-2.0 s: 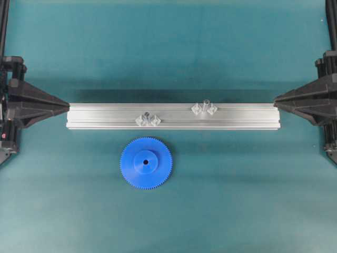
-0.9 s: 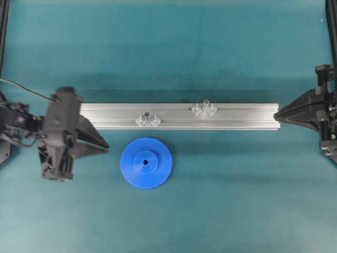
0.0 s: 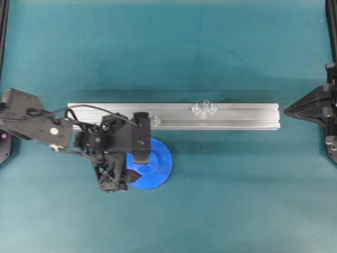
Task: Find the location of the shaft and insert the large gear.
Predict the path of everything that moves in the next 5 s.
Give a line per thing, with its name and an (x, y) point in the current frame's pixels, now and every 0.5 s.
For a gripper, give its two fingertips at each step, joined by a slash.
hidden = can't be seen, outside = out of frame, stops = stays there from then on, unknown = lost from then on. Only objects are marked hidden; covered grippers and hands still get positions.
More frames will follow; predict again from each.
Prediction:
large blue gear: (146, 163) (146, 163) (146, 163) (146, 163) (146, 163) (146, 163) (146, 163) (144, 163) (144, 163) (142, 162) (145, 155)
robot's left gripper: (149, 146)/(147, 181) (156, 150)/(155, 183) (156, 146)/(156, 179) (157, 148)/(157, 181) (158, 148)/(157, 181) (153, 150)/(152, 183) (146, 150)/(146, 182) (142, 149)/(142, 181) (145, 149)/(144, 180) (147, 152)/(147, 178) (156, 148)/(154, 176)
robot's right gripper: (284, 113)/(284, 111) (287, 115)/(287, 112) (289, 115)/(289, 113) (290, 116)/(290, 114) stops

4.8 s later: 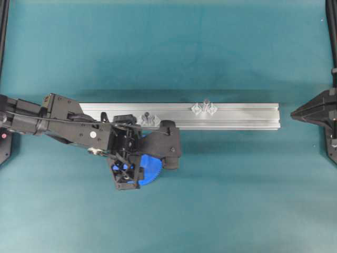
large blue gear: (136, 160) (156, 149) (188, 128) (205, 110) (212, 103) (208, 105) (207, 105) (208, 104) stops
robot's left gripper: (149, 151)/(149, 177) (166, 137)/(163, 166) (197, 110)/(193, 141) (216, 95)/(212, 124) (223, 87)/(219, 117) (223, 87)/(218, 116) (222, 88)/(217, 116) (214, 81)/(210, 108) (206, 83)/(204, 110) (204, 96)/(200, 123) (198, 90)/(195, 117)

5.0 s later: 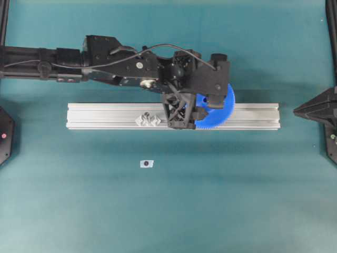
robot's left gripper: (198, 90)/(195, 117) (206, 88)/(202, 115) (210, 84)/(207, 115) (214, 79)/(211, 110) (215, 83)/(211, 114) (217, 86)/(213, 117) (213, 74)/(213, 107) (183, 69)/(187, 103) (168, 75)/(170, 111) (155, 79)/(157, 115) (145, 83)/(147, 119)

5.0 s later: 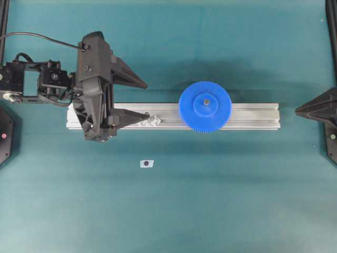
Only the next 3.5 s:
robot's left gripper: (145, 83)/(147, 119) (144, 84)/(145, 120) (143, 88)/(143, 124) (142, 91)/(142, 127) stops

